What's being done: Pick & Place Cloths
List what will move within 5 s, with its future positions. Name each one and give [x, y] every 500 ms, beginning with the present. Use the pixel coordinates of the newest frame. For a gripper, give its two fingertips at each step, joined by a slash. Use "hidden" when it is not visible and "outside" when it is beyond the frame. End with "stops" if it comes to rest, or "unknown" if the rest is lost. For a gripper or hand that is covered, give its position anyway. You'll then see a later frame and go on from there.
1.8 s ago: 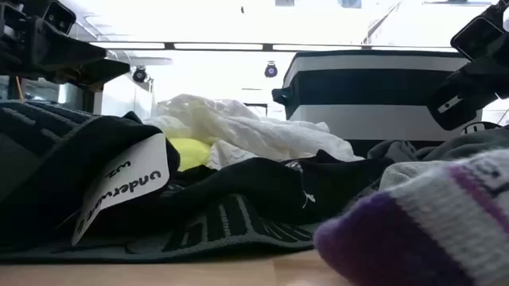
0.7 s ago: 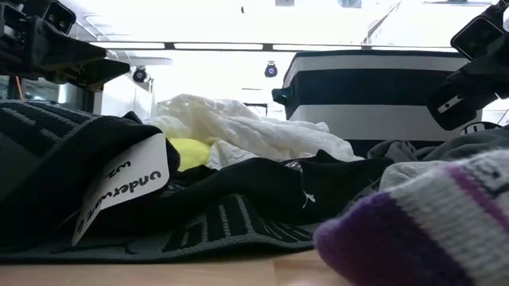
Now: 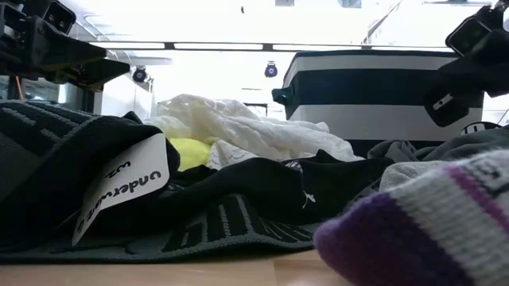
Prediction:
robot's right gripper: [433, 79]/[427, 85] [398, 36]/[395, 44] [384, 10]/[383, 15] [385, 5]/[385, 5] [460, 39]/[460, 39] [458, 63]/[459, 64] [460, 88]/[463, 89] [451, 104]/[487, 115] [411, 140]/[457, 153] [439, 201]/[481, 198] [447, 213]/[472, 209]

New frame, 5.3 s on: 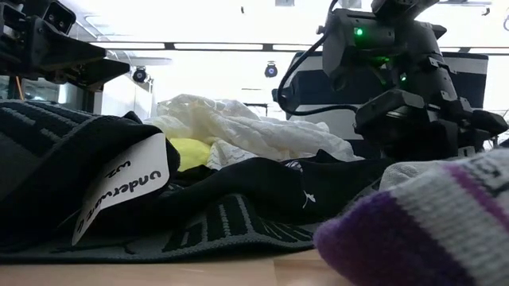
dark grey garment: [449, 160] [443, 146] [434, 97] [440, 33] [474, 15] [503, 24] hidden hidden hidden hidden hidden
robot's right gripper: [453, 212]/[462, 211] [423, 168]/[424, 169] [407, 66]/[408, 67] outside outside outside outside outside outside outside outside

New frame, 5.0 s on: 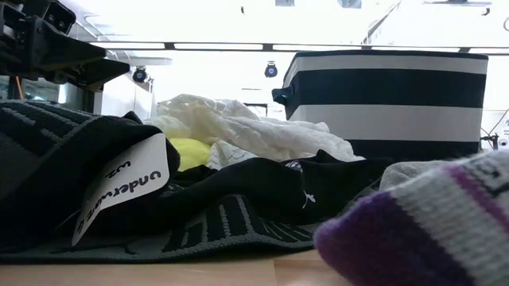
robot's right gripper: outside outside outside outside outside outside [309, 1]/[333, 33] outside [238, 37]/[242, 43] [263, 86]/[256, 78] [271, 117]/[262, 102]

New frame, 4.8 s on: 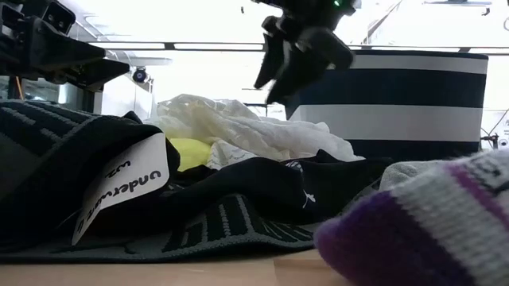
white cloth: [247, 138] [248, 139] [249, 140] [250, 141] [248, 138] [244, 123] [241, 99] [246, 70] [257, 39] [282, 13] [344, 19]
robot's right gripper: [270, 105]/[260, 91] [275, 130]/[266, 113] [260, 162]/[257, 144] [255, 177]/[253, 164] [251, 171]/[252, 171] [225, 111]/[226, 111] [236, 43]/[237, 43] outside outside outside outside

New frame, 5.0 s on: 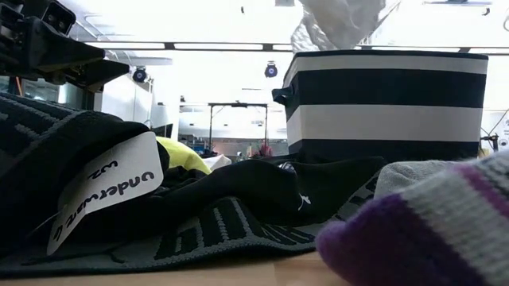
white cloth: [344, 19] [378, 29] [373, 40] [370, 49] [362, 60] [365, 75] [370, 91] [367, 99] hidden hidden hidden
robot's right gripper: outside outside outside outside outside [368, 35]/[369, 35] [365, 68]/[367, 68] [368, 93]/[369, 93] [366, 111]/[368, 111] [365, 118]/[368, 117] [362, 109]/[375, 107]

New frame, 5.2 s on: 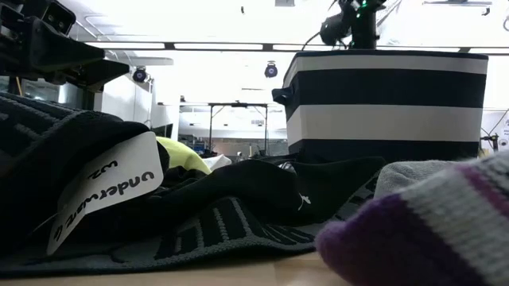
robot's left gripper: [126, 73]/[102, 60] [126, 73]/[102, 60] [127, 66]/[104, 52] [125, 69]/[99, 51] [117, 69]/[84, 46] [110, 101]/[80, 83] [109, 144]/[76, 136] [117, 157]/[83, 159] [121, 175]/[91, 182] [109, 182]/[102, 183] [110, 158]/[106, 158]
robot's right gripper: [362, 98]/[379, 96] [363, 62]/[381, 63] [344, 37]/[361, 42] [329, 11]/[345, 20] outside/[339, 10] stops

